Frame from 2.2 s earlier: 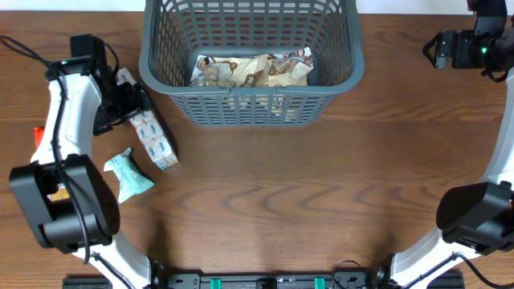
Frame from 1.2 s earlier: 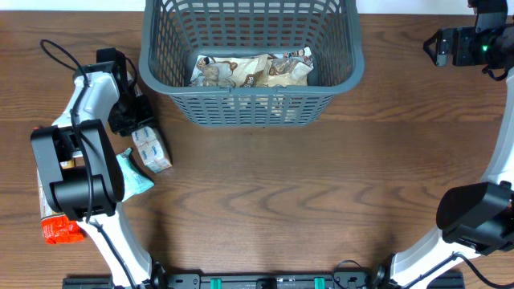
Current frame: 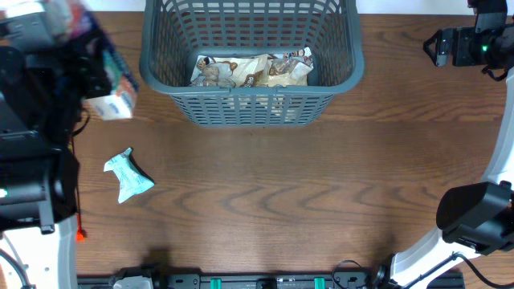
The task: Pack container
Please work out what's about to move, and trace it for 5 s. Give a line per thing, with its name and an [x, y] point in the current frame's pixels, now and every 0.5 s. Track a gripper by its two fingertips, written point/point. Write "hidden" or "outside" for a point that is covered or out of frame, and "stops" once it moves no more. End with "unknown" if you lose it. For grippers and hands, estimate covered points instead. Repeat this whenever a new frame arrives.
white tissue multipack: [98, 58] [189, 26] [238, 27] [249, 51] [243, 77] [234, 102] stops
robot's left gripper: [80, 34]/[92, 33] outside [230, 25]/[236, 33] [229, 46]/[241, 67] [182, 3]/[220, 42] [59, 78]/[125, 85] [4, 185]/[56, 146] [81, 181]/[114, 147] [105, 182]/[134, 154] [111, 186]/[141, 159] [116, 191]/[145, 166]

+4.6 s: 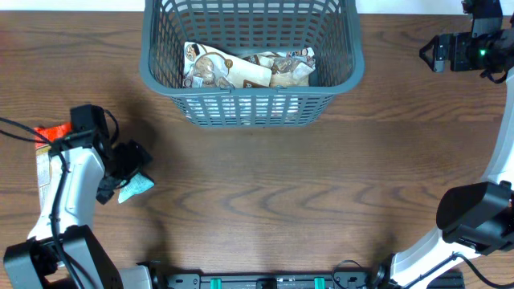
small teal packet: [128, 175] [128, 175] [128, 175] [128, 172] [134, 123] [146, 44] [216, 47] [233, 66] [221, 81] stops
robot's left gripper: [113, 189]/[143, 163] [116, 193]/[145, 168] [114, 200]/[143, 175] [124, 194]/[138, 183] [98, 123]/[108, 116] [140, 49]/[154, 52] [210, 32]/[218, 42] [218, 53]/[226, 69] [208, 27]/[224, 54] [92, 42]/[134, 64] outside/[36, 149]

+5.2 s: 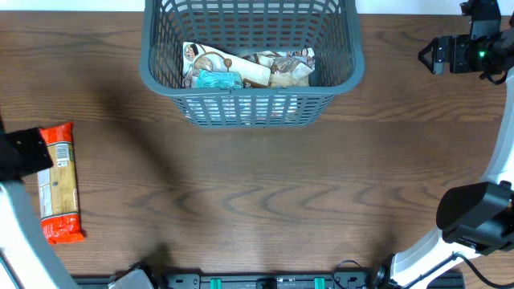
spaghetti pack with orange ends: [58, 183] [58, 183] [58, 183] [58, 183] [61, 182] [61, 177] [80, 127] [114, 48] [168, 42] [228, 55] [265, 62]
robot's left gripper: outside/[26, 154] [3, 170]/[50, 154] [19, 167]/[62, 159] [36, 185]/[76, 176] [44, 187]/[81, 180] [59, 182]/[61, 182] [67, 134]/[69, 133] [105, 7]/[108, 8] outside/[251, 2] [259, 43]/[260, 45] outside/[266, 25]

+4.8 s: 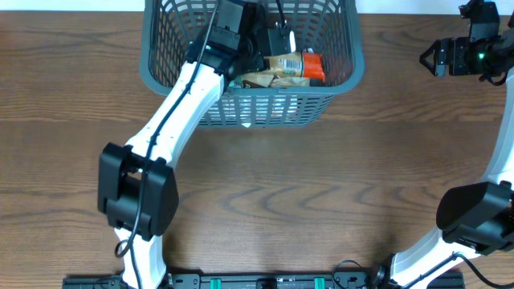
robot's left gripper: [258, 16]/[264, 52] outside [58, 63]/[120, 68] [79, 116]/[136, 117] [88, 169]/[141, 164] [88, 179]/[140, 171] stops
robot's right gripper: [427, 57]/[463, 55] [428, 43]/[471, 39] [439, 23]/[485, 21] [470, 47]/outside [409, 146]/[464, 146] [389, 182]/[439, 182] [387, 188]/[436, 188] [381, 221]/[436, 211] [382, 188]/[437, 180] [369, 157]/[419, 150] [361, 164]/[406, 159]

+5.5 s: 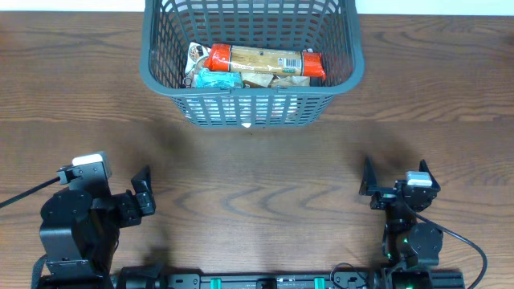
robot's left gripper: [88, 179]/[140, 171] [88, 179]/[140, 171] [88, 179]/[140, 171] [101, 185]/[152, 182] [103, 154]/[153, 151] [98, 162]/[143, 151] [128, 163]/[172, 163] [136, 160]/[180, 167] [142, 159]/[186, 169] stops

